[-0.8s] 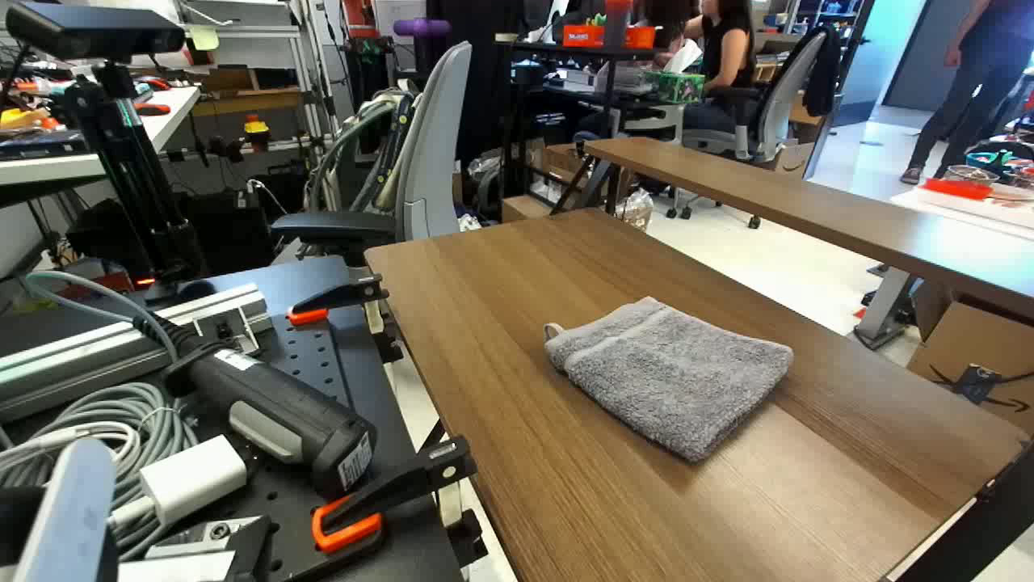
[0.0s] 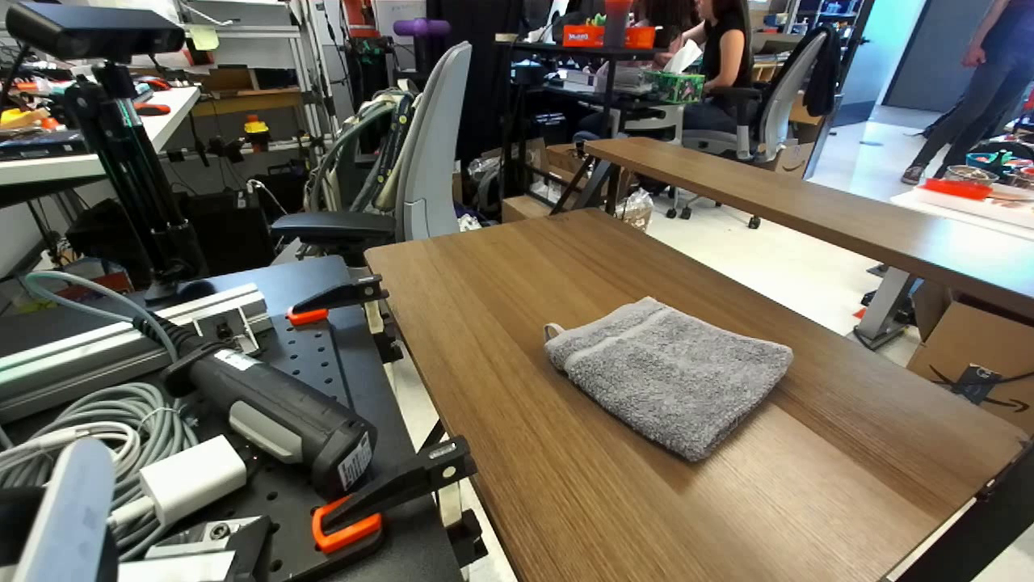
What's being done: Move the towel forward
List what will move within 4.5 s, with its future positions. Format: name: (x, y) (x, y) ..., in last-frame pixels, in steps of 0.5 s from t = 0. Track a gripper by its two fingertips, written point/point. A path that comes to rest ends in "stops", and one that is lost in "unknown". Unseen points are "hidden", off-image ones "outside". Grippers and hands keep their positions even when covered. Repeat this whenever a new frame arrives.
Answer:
gray folded towel: (672, 373) (672, 373) (672, 373) (672, 373) (672, 373) (666, 373) (622, 363) (525, 361) (455, 365) (446, 365)
gripper: outside (468, 93)/(407, 81) (600, 277)/(543, 232) (701, 320)/(646, 273) (737, 364)/(687, 313) (712, 400)/(668, 347) (669, 390)/(629, 341) (574, 383)/(541, 336) (494, 387)/(465, 339) (510, 362)/(476, 318)

